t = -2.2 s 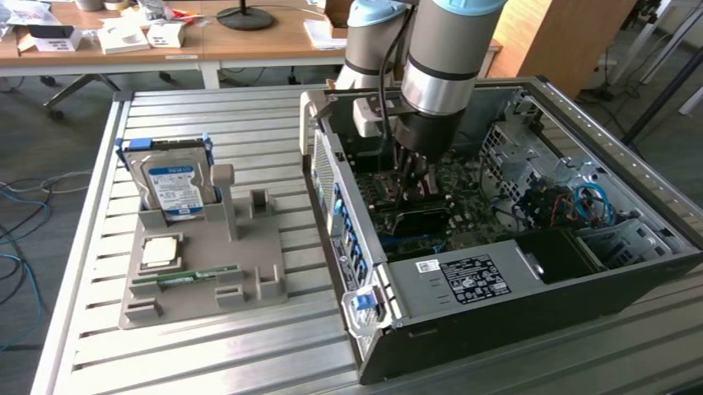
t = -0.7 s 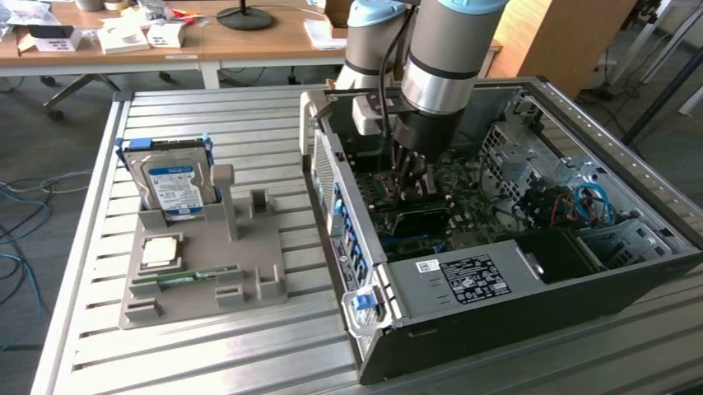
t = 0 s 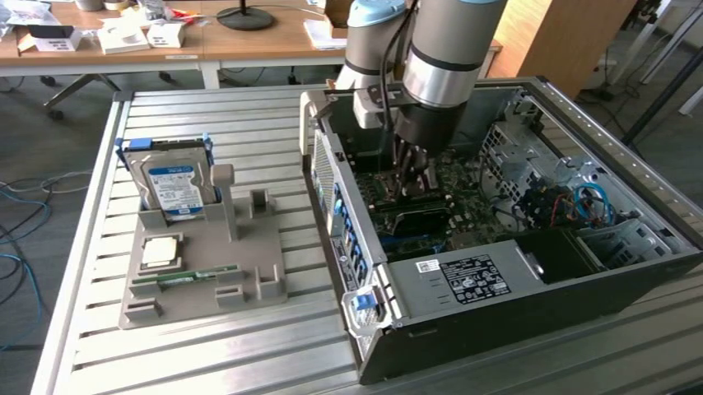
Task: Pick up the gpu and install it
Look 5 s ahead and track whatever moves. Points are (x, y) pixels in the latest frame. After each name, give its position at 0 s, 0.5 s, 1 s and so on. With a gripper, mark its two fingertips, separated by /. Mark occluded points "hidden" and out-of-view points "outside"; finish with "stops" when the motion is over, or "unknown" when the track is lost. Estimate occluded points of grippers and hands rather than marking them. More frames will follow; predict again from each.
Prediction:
gripper: (402, 200)/(402, 200) (402, 198)/(402, 199) (401, 199)/(401, 199) (401, 199)/(401, 199) (401, 199)/(401, 199) (400, 199)/(400, 199) (397, 199)/(397, 199) (392, 200)/(392, 200) (386, 201)/(386, 201) (380, 202)/(380, 202) (375, 203)/(375, 203)

